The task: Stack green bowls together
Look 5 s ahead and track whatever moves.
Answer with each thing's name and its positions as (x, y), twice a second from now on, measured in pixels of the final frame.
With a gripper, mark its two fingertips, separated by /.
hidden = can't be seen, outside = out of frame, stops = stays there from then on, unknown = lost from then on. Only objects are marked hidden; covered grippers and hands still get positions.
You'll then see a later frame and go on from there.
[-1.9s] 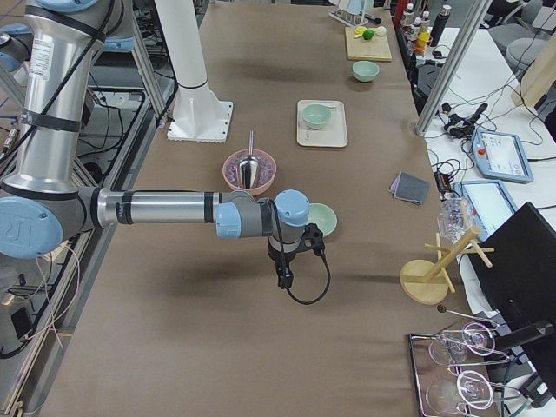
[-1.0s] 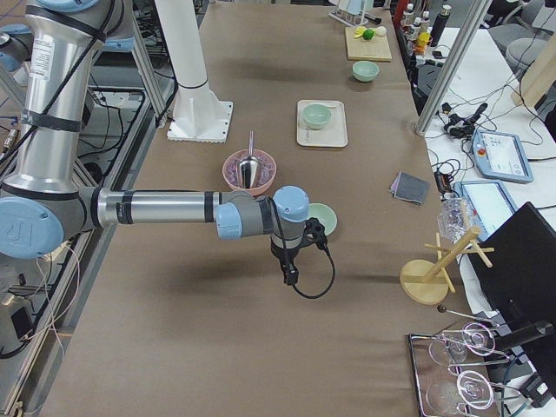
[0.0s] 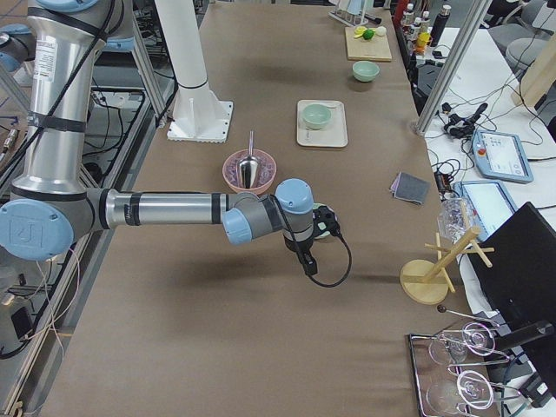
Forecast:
green bowl: (366, 71) (366, 71) (366, 71) (366, 71) (366, 71) (364, 71) (357, 75) (348, 79) (340, 83) (328, 99) (324, 105)
robot's left gripper: outside (330, 5)/(323, 9) (351, 31)/(349, 38) (360, 47)/(359, 55) (360, 57)/(359, 65) (359, 62)/(358, 67) (361, 64)/(361, 64) (358, 62)/(358, 63) (337, 78)/(337, 78) (327, 92)/(327, 92) (321, 100)/(321, 100)
robot's right gripper: (295, 248)/(308, 272) (316, 227)/(327, 251) (320, 217)/(328, 241) (321, 215)/(328, 239) (321, 215)/(329, 239) (321, 215)/(329, 239) (322, 214)/(330, 237) (320, 219)/(328, 242) (317, 227)/(324, 251) stops

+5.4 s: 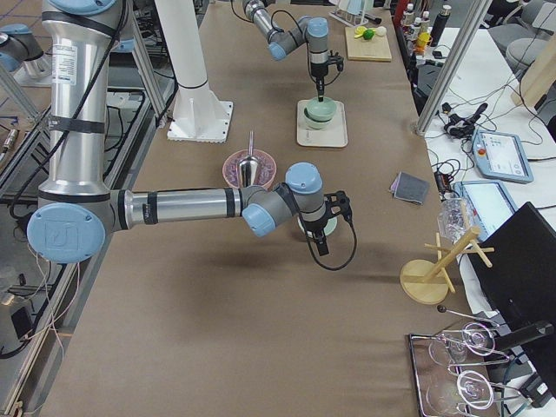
robot's left gripper: (320, 101)/(320, 102) (318, 103)/(318, 104) (316, 104)/(317, 105) (317, 104)/(317, 105) (317, 103)/(317, 105) (318, 100)/(318, 105) (325, 74)/(324, 82) (334, 24)/(328, 33) outside/(326, 1) outside outside
robot's right gripper: (316, 228)/(324, 252) (316, 228)/(324, 252) (316, 228)/(324, 252) (316, 228)/(324, 252) (317, 227)/(324, 251) (317, 227)/(324, 251) (318, 223)/(326, 247) (319, 221)/(327, 245) (332, 208)/(338, 231) (332, 203)/(337, 224) (322, 214)/(324, 234)

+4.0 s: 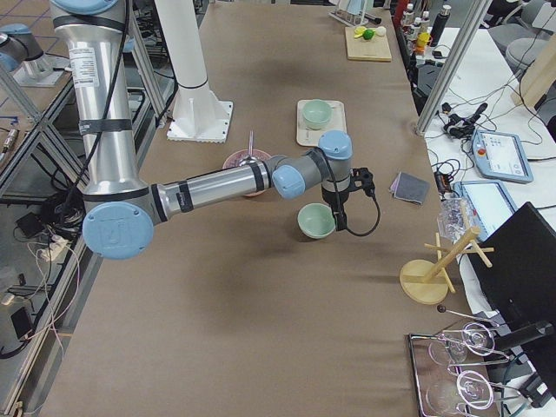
green bowl: (317, 221) (317, 221) (317, 221) (317, 221) (317, 221) (323, 208) (332, 190) (341, 172) (332, 141) (321, 113) (319, 110)
robot's left gripper: outside/(326, 1) outside outside outside outside outside outside outside outside stops
robot's right gripper: (332, 208)/(338, 231) (332, 203)/(337, 224) (322, 214)/(324, 234) (317, 222)/(318, 236) (315, 233)/(316, 244) (316, 234)/(317, 238) (320, 226)/(320, 228) (340, 192)/(340, 193) (336, 147)/(336, 148) (319, 126)/(319, 127) (317, 113)/(317, 114)

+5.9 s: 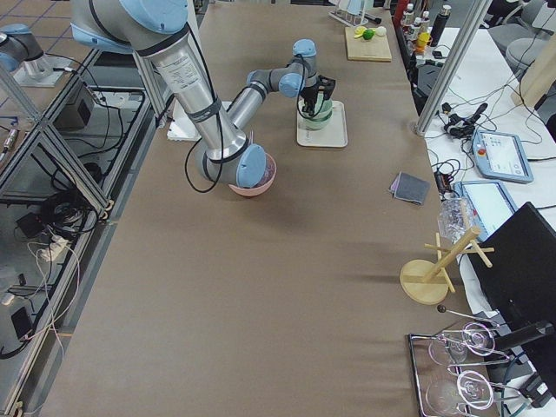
robot's right gripper: (312, 116)/(311, 117) (313, 118)/(312, 118) (313, 119)/(312, 120) (312, 119)/(312, 120) (312, 120)/(312, 121) (313, 121)/(313, 121) (314, 121)/(313, 121) (315, 113)/(312, 124) (322, 118)/(317, 133) (331, 146)/(330, 162) (326, 199)/(330, 219)

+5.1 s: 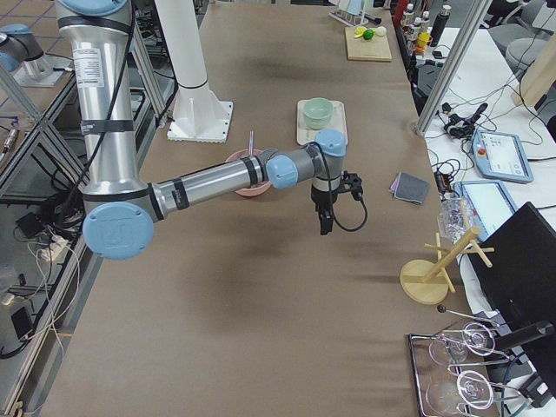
robot's right gripper: (317, 213)/(322, 235) (269, 248)/(273, 274) (264, 267)/(265, 295) (291, 272)/(290, 301) (294, 263)/(294, 292) (294, 260)/(294, 290) stops

